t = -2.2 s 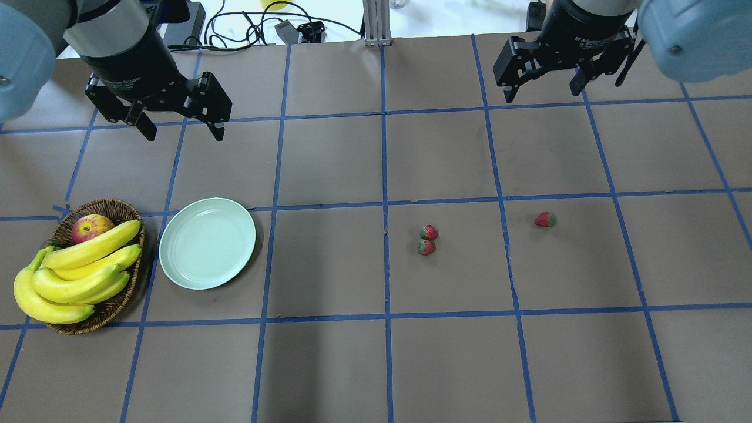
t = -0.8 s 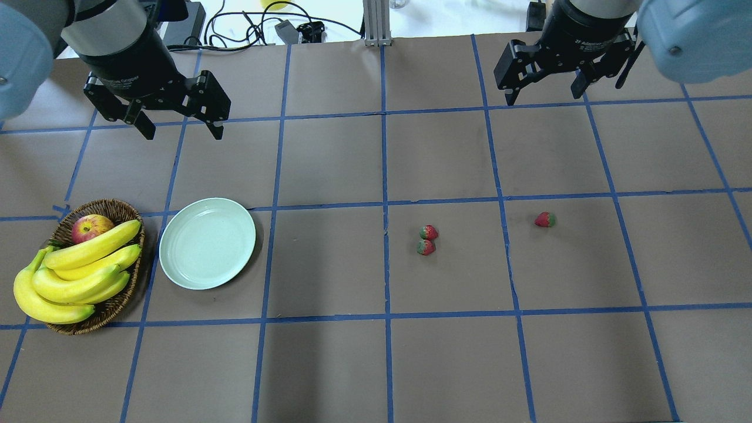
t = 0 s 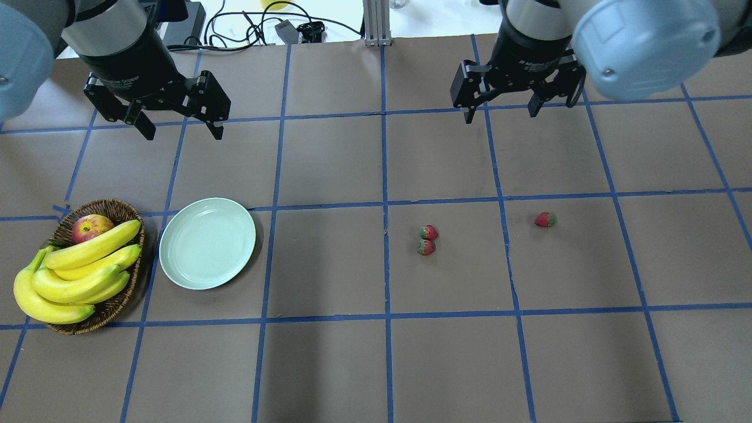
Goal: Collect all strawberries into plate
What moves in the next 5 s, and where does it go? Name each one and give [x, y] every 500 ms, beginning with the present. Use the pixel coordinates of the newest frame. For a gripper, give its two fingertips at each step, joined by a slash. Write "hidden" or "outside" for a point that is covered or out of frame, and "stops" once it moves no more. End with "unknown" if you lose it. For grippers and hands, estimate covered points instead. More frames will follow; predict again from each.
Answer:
red strawberry: [429, 233] [429, 233] [429, 233] [429, 233] [422, 226] [412, 217] [377, 227] [338, 241] [326, 241] [317, 241] [307, 240]
robot's left gripper: [157, 137]/[219, 135] [158, 137]/[220, 136] [159, 138]/[221, 136] [161, 139]/[223, 137] [161, 141]/[223, 139] [162, 141]/[223, 140] [160, 142]/[222, 141] [160, 142]/[221, 141] [160, 143]/[222, 141] [158, 142]/[221, 141] [174, 152]/[234, 149]
robot's right gripper: [470, 118]/[529, 113] [424, 167]/[474, 167] [417, 210]/[460, 211] [414, 225]/[452, 226] [418, 232]/[434, 233] [409, 216]/[426, 218] [362, 224]/[379, 227] [335, 236]/[353, 239] [342, 215]/[385, 220] [400, 226]/[443, 228] [415, 245]/[448, 246]

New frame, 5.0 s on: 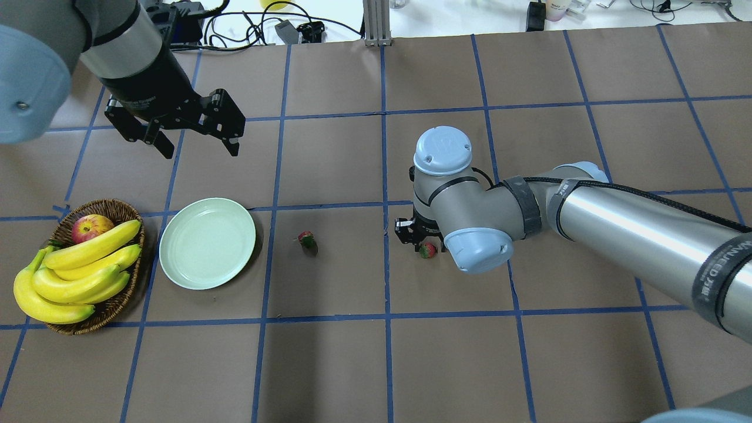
red strawberry: [307, 240] [307, 240] [307, 240] [307, 240] [307, 240] [307, 240] [307, 240] [307, 240] [309, 240] [301, 230] [285, 214]
red strawberry: [428, 250] [409, 247] [367, 249] [338, 252] [311, 263] stops
red strawberry: hidden [544, 220] [544, 220] [544, 220] [544, 220] [544, 220] [544, 220] [544, 220] [543, 219] [501, 221] [429, 225]
robot's left gripper: [176, 155]/[236, 152] [218, 203]/[268, 198] [230, 209]/[277, 203] [227, 203]/[274, 197] [231, 211]/[278, 204] [256, 216]/[300, 206] [278, 227]/[319, 216] [284, 241]/[322, 231] [292, 239]/[321, 232] [309, 239]/[322, 236] [288, 217]/[302, 215]
robot's right gripper: [416, 246]/[446, 246] [404, 241]/[419, 243] [354, 246]/[369, 250] [341, 233]/[370, 241] [393, 207]/[436, 211] [476, 186]/[520, 186] [528, 204]/[570, 201] [524, 222]/[561, 220] [533, 223]/[552, 222] [502, 213]/[519, 213] [419, 225]/[436, 229]

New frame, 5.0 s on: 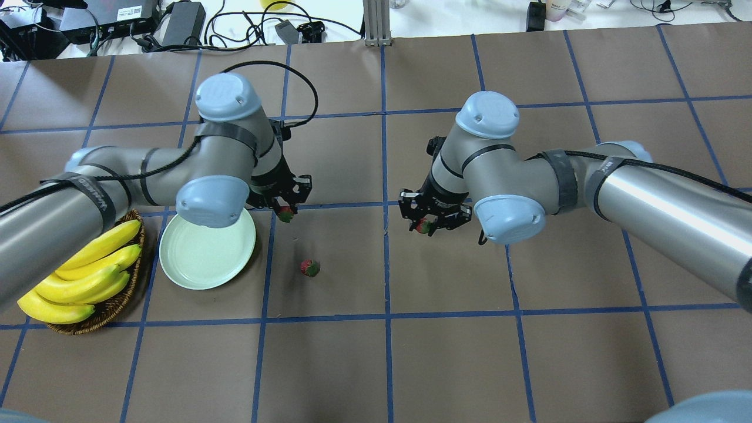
red strawberry: [284, 213] [228, 202] [196, 222] [200, 225] [209, 223] hidden hidden hidden hidden hidden hidden
red strawberry: [309, 268] [309, 268] [309, 268] [309, 268] [309, 268] [309, 268] [309, 268] [312, 277] [320, 296] [323, 304] [323, 304]
red strawberry: [424, 226] [371, 236] [354, 239] stops
robot's left gripper: [283, 214]/[297, 212] [223, 200]/[237, 199] [197, 222]/[210, 222] [196, 225]/[212, 225] [217, 217]/[260, 215] [272, 248]/[315, 241] [281, 272]/[322, 264] [295, 273]/[325, 265] [315, 269]/[321, 267] [312, 263]/[317, 261] [305, 288]/[342, 279]
robot's right gripper: [414, 226]/[431, 230] [359, 237]/[375, 242] [340, 229]/[374, 239] [369, 190]/[415, 199] [459, 149]/[515, 155] [488, 125]/[553, 128] [489, 109]/[554, 111] stops

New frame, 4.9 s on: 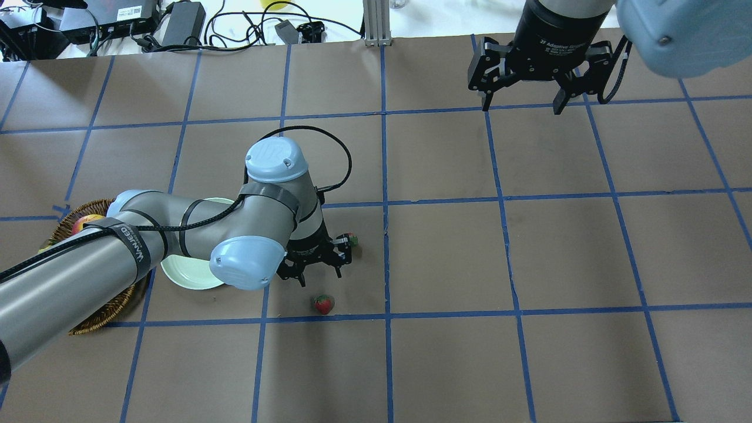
red strawberry: [323, 304] [323, 304] [322, 305] [324, 283] [272, 235] [225, 228] [198, 231] [220, 255] [228, 258] [234, 260] [234, 260]
robot's left gripper: [308, 283]/[336, 276] [301, 316]/[345, 307] [314, 316]/[337, 311] [320, 294]/[334, 291] [272, 244]/[285, 242] [201, 224]/[213, 223] [187, 235]/[200, 234] [174, 221]/[207, 218] [228, 201]/[270, 194] [309, 209]/[349, 196] [329, 227]/[369, 212]

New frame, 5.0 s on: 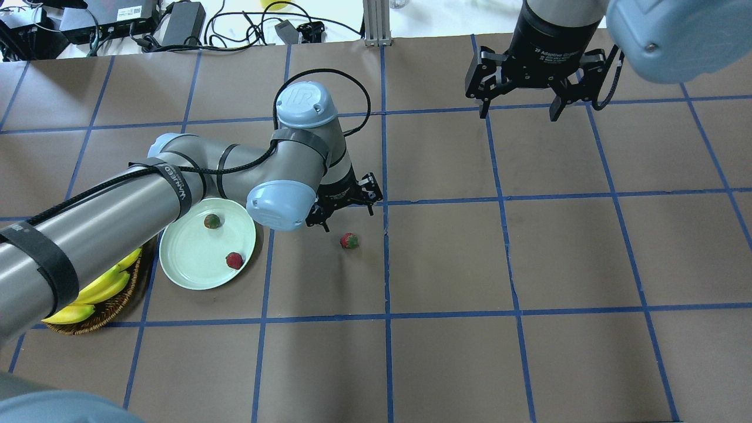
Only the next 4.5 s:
red strawberry: [349, 241] [349, 241] [348, 239] [342, 221] [250, 202] [206, 220] [215, 243] [205, 260] [190, 272] [193, 270]
robot's left gripper: [329, 229]/[369, 214] [328, 244]/[366, 230] [341, 245]/[357, 239] [333, 224]/[348, 220] [240, 202]/[257, 201] [199, 223]/[215, 222] [198, 233]/[219, 232] [174, 202]/[222, 199] [183, 151]/[239, 151] [181, 113]/[241, 110]
robot's right gripper: [485, 113]/[550, 116] [485, 113]/[550, 116] [485, 113]/[550, 116] [485, 113]/[549, 116] [487, 106]/[552, 109] [488, 97]/[553, 100] stops

